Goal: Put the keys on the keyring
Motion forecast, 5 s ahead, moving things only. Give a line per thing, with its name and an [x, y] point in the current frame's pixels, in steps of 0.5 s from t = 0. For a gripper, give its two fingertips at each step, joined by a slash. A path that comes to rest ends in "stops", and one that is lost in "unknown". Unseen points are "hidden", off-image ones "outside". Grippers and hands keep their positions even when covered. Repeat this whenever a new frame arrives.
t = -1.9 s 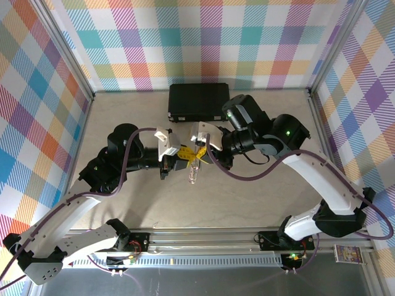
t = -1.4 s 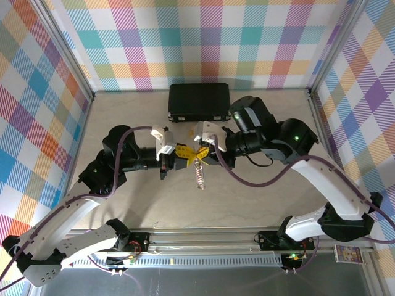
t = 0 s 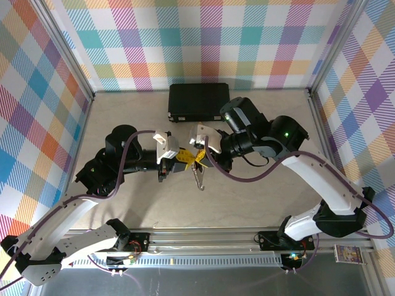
robot's right gripper: [198, 160]/[198, 159] [198, 159]/[198, 155] [200, 156]/[200, 155] [199, 157]/[199, 157] [199, 161]/[199, 160] [198, 159]/[198, 157] [196, 156]/[196, 156] [197, 159]/[197, 158] [196, 159]/[197, 154] [195, 160]/[196, 152] [209, 165]/[210, 154]

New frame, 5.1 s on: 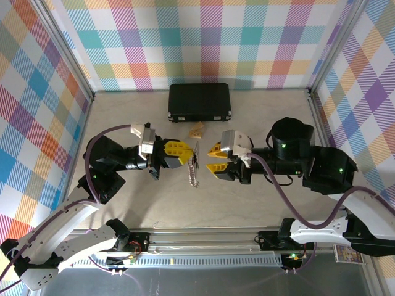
metal plate with keyrings: [195, 164] [196, 165] [193, 164] [192, 164] [192, 165] [192, 167] [194, 170] [195, 169] [193, 166] [192, 165] [193, 150]
key with black tag: [194, 162] [193, 162] [192, 162] [192, 161] [193, 160] [193, 160] [195, 158] [195, 158] [196, 156] [194, 151] [196, 136]
robot's left gripper: [192, 151]/[192, 151] [189, 150]/[189, 150] [190, 151]/[190, 151] [190, 151]/[190, 151] [190, 151]/[190, 151] [189, 152]/[189, 153] [191, 155]/[191, 156] [193, 157]/[193, 157] [192, 158]/[192, 158] [190, 156]/[190, 157] [176, 149]/[187, 170]
robot's right gripper: [207, 166]/[209, 155] [199, 170]/[200, 159] [194, 170]/[195, 159] [192, 164]/[193, 158] [193, 161]/[194, 159] [194, 159]/[195, 158] [195, 157]/[196, 156] [196, 157]/[196, 155] [198, 154]/[198, 153] [196, 151]/[196, 150] [200, 137]/[200, 136]

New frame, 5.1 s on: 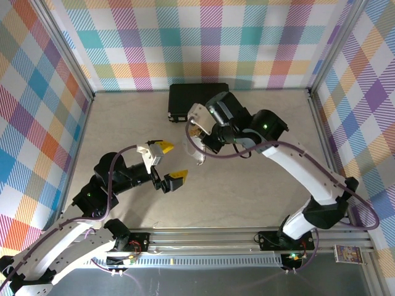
metal plate with keyrings: [193, 147] [206, 137] [213, 140] [217, 138] [221, 147] [223, 158] [225, 169] [228, 179] [231, 183] stops
key with black tag: [196, 132] [210, 126] [218, 129] [217, 128] [223, 142] [227, 161] [232, 179] [236, 197] [240, 207] [240, 211] [237, 210]
robot's left gripper: [174, 147]/[187, 170] [175, 147]/[190, 163] [173, 144]/[188, 157] [175, 145]/[189, 157] [175, 146]/[190, 158] [172, 145]/[189, 155] [172, 145]/[188, 155] [173, 147]/[189, 157] [173, 150]/[189, 160] stops
robot's right gripper: [202, 134]/[203, 133] [213, 130]/[214, 130] [216, 131]/[217, 131] [214, 129]/[215, 129] [220, 143]/[220, 143] [226, 168]/[227, 168] [231, 185]/[231, 185] [235, 196]/[235, 196] [239, 208]/[239, 208] [240, 213]/[240, 213] [240, 213]/[245, 213]

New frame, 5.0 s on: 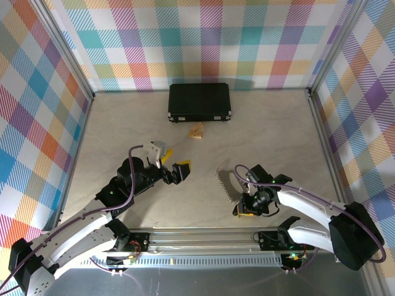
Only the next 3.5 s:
robot's left gripper: [173, 152]/[190, 161] [167, 153]/[186, 161] [156, 154]/[178, 158] [135, 153]/[159, 153] [117, 155]/[140, 152] [118, 150]/[140, 146] [119, 147]/[141, 143] [120, 147]/[141, 143]
robot's right gripper: [240, 213]/[245, 213] [238, 209]/[248, 211] [234, 194]/[247, 195] [243, 169]/[266, 166] [273, 151]/[298, 155] [273, 146]/[296, 150] [269, 143]/[291, 147] [265, 139]/[285, 141]

